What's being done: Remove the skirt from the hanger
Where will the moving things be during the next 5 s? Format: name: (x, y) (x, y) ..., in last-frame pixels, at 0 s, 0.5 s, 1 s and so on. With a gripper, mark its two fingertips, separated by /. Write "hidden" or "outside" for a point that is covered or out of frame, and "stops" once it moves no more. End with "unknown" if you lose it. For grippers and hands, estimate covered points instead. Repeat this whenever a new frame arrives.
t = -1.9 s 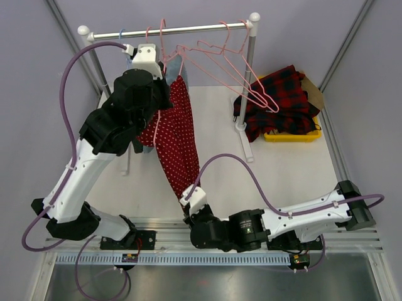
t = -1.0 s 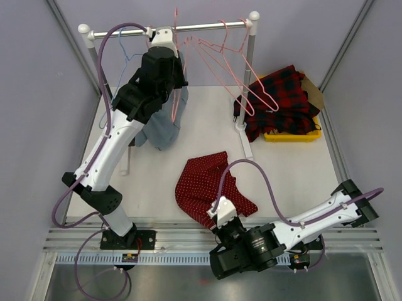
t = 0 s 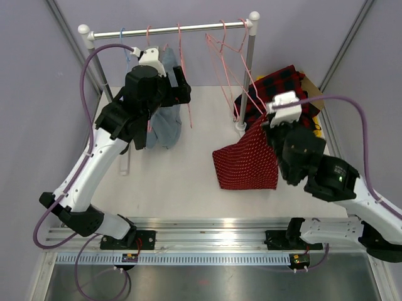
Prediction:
red polka-dot skirt: (250, 161) (283, 121) (287, 103) (286, 108) stops
light blue denim skirt: (163, 103) (168, 105) (167, 105) (167, 105) (165, 105) (167, 105) (161, 115) (161, 123) (170, 124) (160, 123) (178, 161)
dark grey dotted skirt: (136, 108) (137, 108) (139, 107) (137, 108) (134, 108) (135, 108) (135, 108) (140, 100) (144, 102) stops
robot's left gripper: (164, 91)/(190, 88) (162, 97)/(187, 97) (164, 107)/(188, 109) (156, 87)/(184, 88) (144, 86)/(171, 84) (157, 82)/(157, 82) (150, 68)/(151, 68) (156, 78)/(156, 78) (165, 85)/(166, 85) (160, 88)/(160, 88) (155, 79)/(155, 79)
robot's right gripper: (272, 113)/(272, 113) (317, 33)/(317, 33) (309, 50)/(309, 50) (283, 88)/(304, 95) (295, 107)/(317, 117) (291, 118)/(312, 127) (265, 109)/(286, 108) (172, 156)/(197, 138) (150, 160)/(175, 144) (161, 155)/(161, 155) (184, 198)/(184, 198)

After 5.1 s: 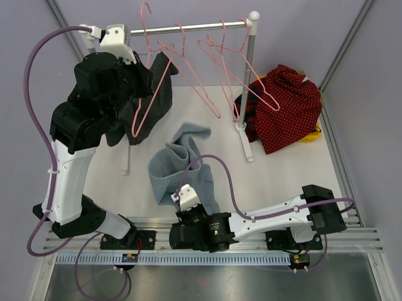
light blue denim skirt: (183, 172) (199, 179) (238, 166) (289, 122) (281, 90) (289, 111) stops
dark grey dotted skirt: (143, 103) (145, 107) (145, 106) (145, 109) (147, 109) (144, 108) (145, 109) (143, 104) (134, 108) (133, 120) (132, 124)
pink wire hanger: (189, 73) (190, 74) (187, 74) (185, 75) (181, 75) (188, 73) (188, 72) (186, 74) (183, 73) stops
pink wire hanger: (150, 75) (147, 77) (153, 76) (161, 78) (163, 77) (172, 76) (168, 75) (168, 76) (162, 74) stops
blue wire hanger: (130, 77) (129, 78) (130, 79) (131, 79) (133, 79) (131, 79) (131, 79) (129, 78) (120, 70) (116, 73) (120, 76)
robot's left gripper: (152, 73)/(152, 73) (148, 77)/(148, 77) (155, 76)/(155, 76) (164, 82)/(164, 82) (160, 89)/(175, 88) (153, 89)/(177, 88) (123, 77)/(151, 75) (127, 90)/(138, 88) (125, 73)/(125, 73) (121, 73)/(121, 73) (123, 76)/(123, 76)
robot's right gripper: (189, 204)/(189, 204) (212, 198)/(212, 198) (260, 144)/(260, 144) (306, 72)/(306, 72) (320, 32)/(320, 32) (296, 79)/(317, 85) (314, 83)/(337, 96) (314, 112)/(337, 126) (293, 112)/(317, 118) (200, 113)/(222, 95) (130, 154)/(151, 132)

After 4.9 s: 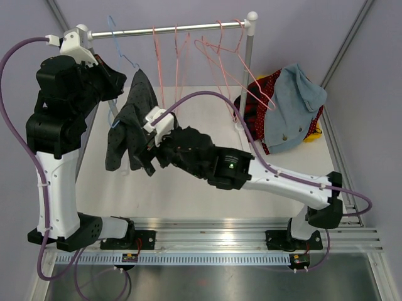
dark grey dotted skirt: (132, 123) (135, 130) (155, 150) (189, 167) (231, 175) (269, 164) (263, 157) (299, 106) (290, 100) (281, 98) (282, 95)
pink wire hanger: (180, 74) (181, 75) (180, 75) (182, 74) (181, 74) (183, 74) (190, 73) (182, 75) (180, 74) stops
blue wire hanger: (121, 75) (118, 82) (119, 88) (122, 76) (131, 72) (138, 70) (134, 74) (133, 73) (133, 73) (136, 73) (128, 72)
robot's left gripper: (124, 75)/(124, 75) (120, 82)/(120, 82) (118, 85)/(118, 85) (117, 72)/(117, 72) (136, 75)/(136, 74) (135, 97)/(146, 94) (126, 100)/(150, 95) (126, 103)/(150, 99) (131, 106)/(154, 103) (125, 104)/(149, 102) (106, 134)/(131, 132)
robot's right gripper: (135, 154)/(156, 132) (136, 142)/(136, 142) (170, 206)/(170, 206) (217, 183)/(217, 183) (268, 160)/(268, 160) (277, 134)/(277, 134) (313, 105)/(313, 105) (332, 47)/(332, 47) (329, 10)/(329, 10) (302, 66)/(323, 73) (326, 90)/(352, 102)

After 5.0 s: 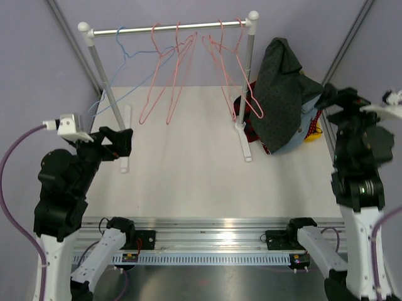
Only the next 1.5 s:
robot's left gripper: (107, 131)/(132, 128) (108, 162)/(131, 158) (111, 165)/(134, 162) (111, 165)/(134, 162)
robot's right gripper: (328, 83)/(354, 96) (291, 154)/(312, 157) (283, 155)/(304, 157) (282, 156)/(303, 157)

